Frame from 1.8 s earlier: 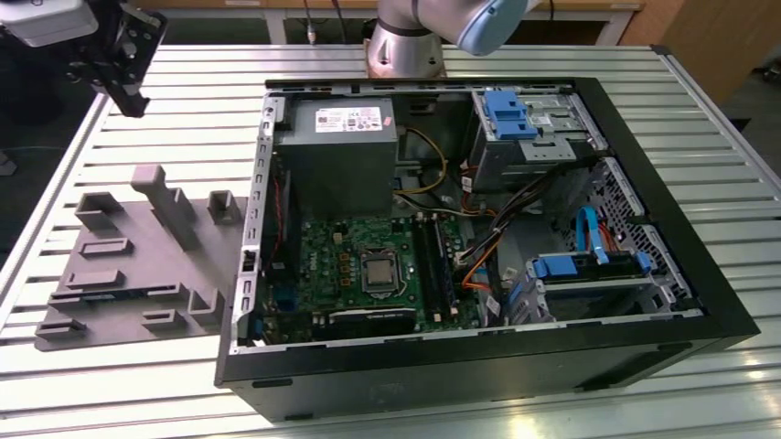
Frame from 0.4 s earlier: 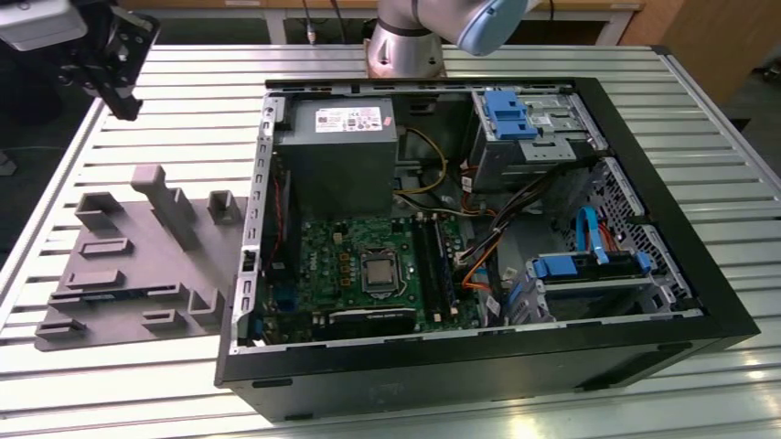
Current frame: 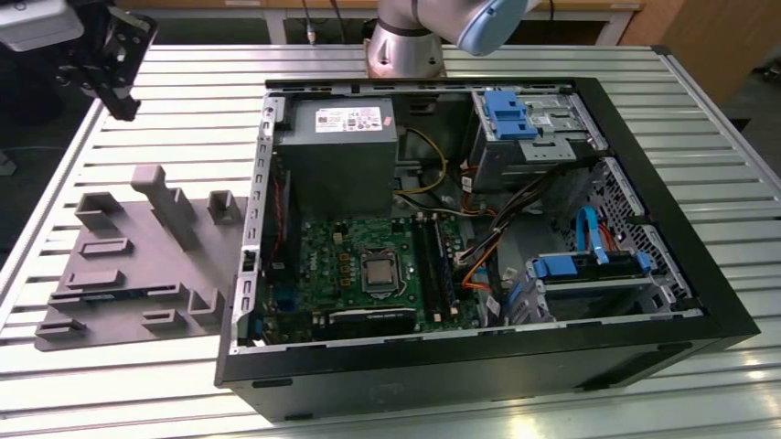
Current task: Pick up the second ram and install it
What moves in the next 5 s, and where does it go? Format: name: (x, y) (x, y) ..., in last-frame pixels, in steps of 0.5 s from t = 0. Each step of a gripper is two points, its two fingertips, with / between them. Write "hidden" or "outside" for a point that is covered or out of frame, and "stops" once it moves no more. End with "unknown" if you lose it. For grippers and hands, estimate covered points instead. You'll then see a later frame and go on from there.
gripper: (126, 120)/(125, 120) (123, 120)/(123, 120) (121, 121)/(120, 121) (118, 121)/(117, 121) (115, 121)/(115, 121) (113, 122)/(112, 122) (111, 122)/(110, 122) (109, 123)/(108, 123) (107, 123)/(107, 123) stops

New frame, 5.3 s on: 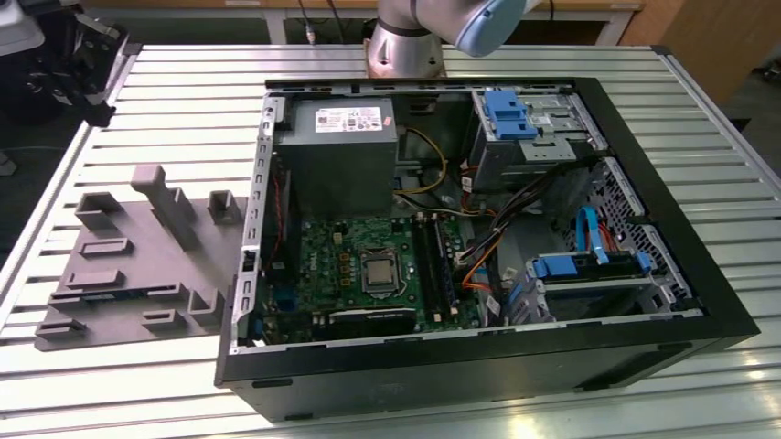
gripper: (100, 126)/(100, 126) (97, 128)/(97, 128) (94, 131)/(94, 131) (91, 134)/(91, 134) (87, 136)/(87, 136) (83, 138)/(83, 138) (80, 140)/(79, 140) (75, 142)/(74, 142) (70, 144)/(69, 144) (67, 146)/(66, 146) (63, 150)/(63, 150)

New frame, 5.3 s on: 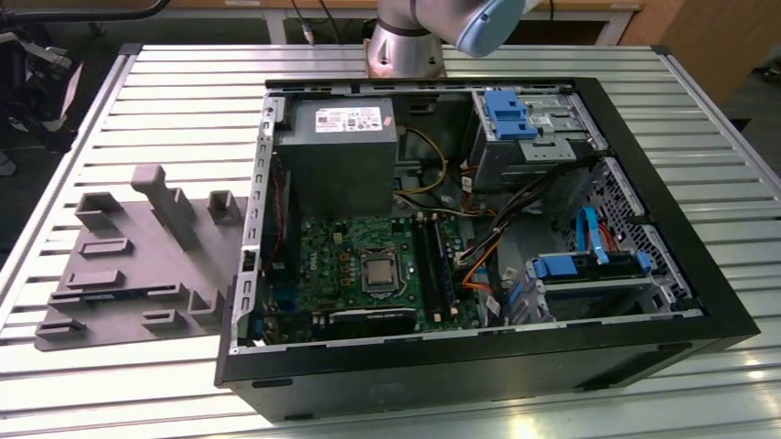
gripper: (61, 152)/(61, 152) (58, 155)/(57, 155) (54, 158)/(54, 158) (50, 160)/(50, 160) (46, 163)/(45, 163) (41, 165)/(41, 165) (36, 167)/(36, 167) (31, 170)/(30, 170) (27, 174)/(27, 174) (27, 180)/(26, 180) (28, 186)/(28, 186)

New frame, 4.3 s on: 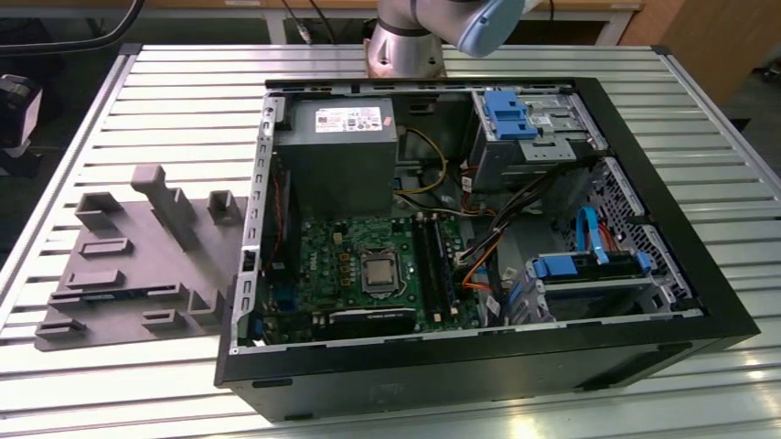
gripper: (27, 177)/(26, 177) (28, 184)/(27, 184) (30, 190)/(29, 190) (31, 195)/(31, 195) (34, 199)/(33, 199) (36, 203)/(35, 203) (39, 208)/(38, 208) (42, 212)/(42, 212) (46, 216)/(45, 216) (50, 220)/(50, 220) (54, 223)/(54, 223)

